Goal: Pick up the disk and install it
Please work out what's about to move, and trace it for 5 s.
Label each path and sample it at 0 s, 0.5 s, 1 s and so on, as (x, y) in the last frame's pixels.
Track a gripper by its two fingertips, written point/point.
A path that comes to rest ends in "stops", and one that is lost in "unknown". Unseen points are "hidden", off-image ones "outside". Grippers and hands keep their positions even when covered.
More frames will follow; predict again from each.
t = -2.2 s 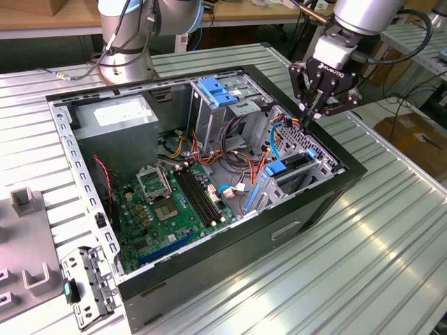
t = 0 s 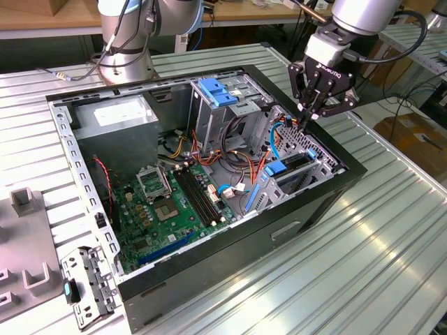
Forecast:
multicolored SATA power cable: (287, 123) (287, 123) (286, 123) (285, 124) (286, 125) (289, 130) (290, 133) (289, 135) (287, 138) (286, 140) (285, 141)
gripper: (302, 123)/(305, 125) (302, 123)/(305, 125) (301, 124)/(304, 126) (299, 124)/(302, 127) (302, 128)/(305, 130) (306, 133)/(309, 135) (308, 136)/(311, 138) (304, 140)/(307, 142) (301, 143)/(303, 145) (301, 146)/(303, 148) (300, 147)/(303, 150)

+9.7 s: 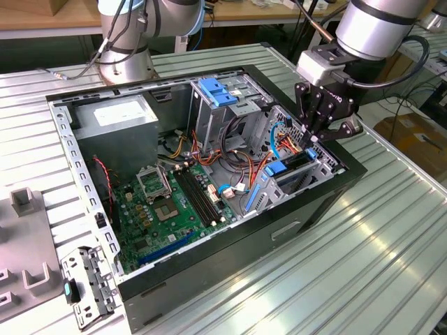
gripper: (306, 146)/(306, 146) (306, 146)/(306, 146) (306, 145)/(306, 146) (304, 146)/(304, 146) (300, 148)/(300, 148) (299, 148)/(299, 148) (303, 140)/(303, 141) (311, 128)/(311, 128) (307, 124)/(307, 124) (297, 118)/(297, 118) (290, 114)/(290, 115)

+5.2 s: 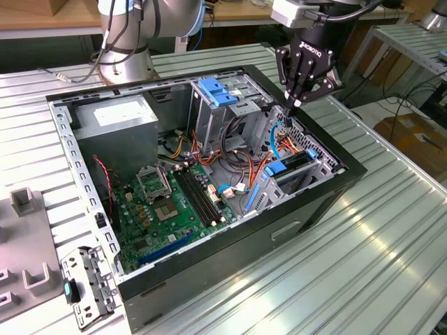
gripper: (290, 115)/(290, 115) (290, 115)/(290, 115) (290, 115)/(290, 115) (291, 116)/(291, 117) (288, 115)/(291, 118) (285, 116)/(290, 120) (282, 119)/(290, 125) (283, 123)/(288, 127) (284, 124)/(286, 126) (285, 127)/(288, 129) (287, 131)/(289, 132)

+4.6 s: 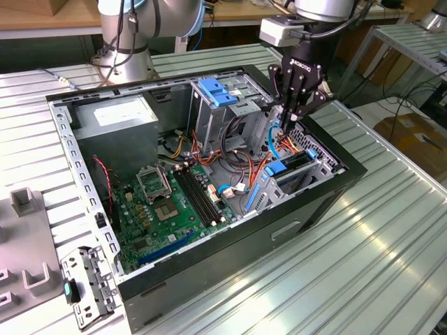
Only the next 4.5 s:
gripper: (286, 128)/(288, 130) (287, 131)/(290, 133) (292, 139)/(295, 141) (296, 142)/(298, 144) (290, 145)/(292, 148) (290, 149)/(293, 151) stops

